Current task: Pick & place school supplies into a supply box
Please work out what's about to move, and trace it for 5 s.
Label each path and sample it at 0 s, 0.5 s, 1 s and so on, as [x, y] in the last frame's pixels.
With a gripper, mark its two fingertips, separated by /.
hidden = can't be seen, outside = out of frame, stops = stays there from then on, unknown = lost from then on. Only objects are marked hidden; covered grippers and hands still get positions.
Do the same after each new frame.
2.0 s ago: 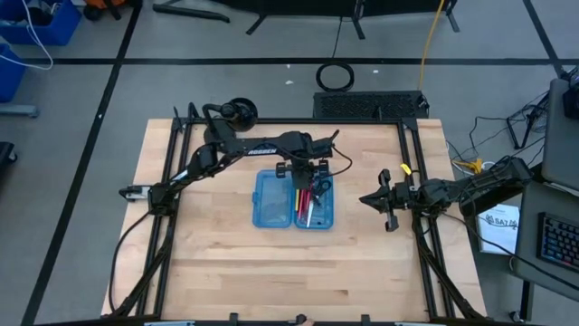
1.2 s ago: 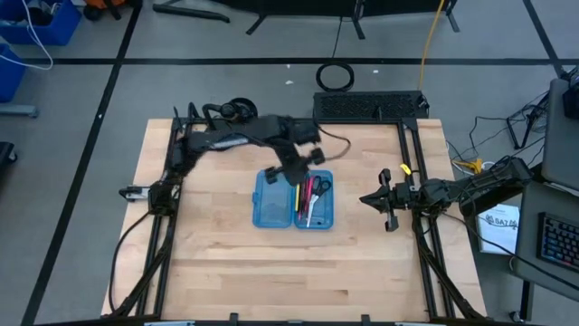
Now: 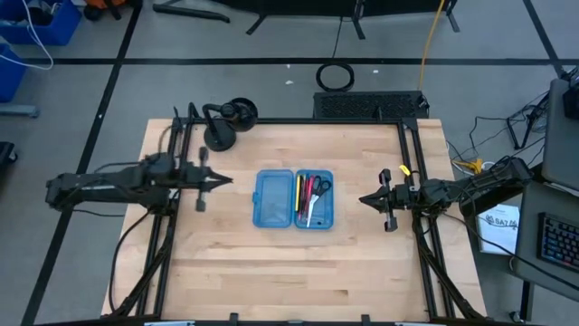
robot's left gripper: [235, 180]/[235, 180] [222, 189]/[222, 189] [225, 189]/[225, 189] [224, 191]/[224, 191] [230, 186]/[230, 186] [220, 186]/[220, 186] [227, 190]/[227, 190] stops
robot's right gripper: [359, 201]/[359, 201] [360, 201]/[360, 201] [359, 201]/[359, 201] [360, 201]/[360, 201] [361, 200]/[361, 200] [361, 202]/[361, 202] [361, 200]/[361, 200] [360, 185]/[360, 185] stops

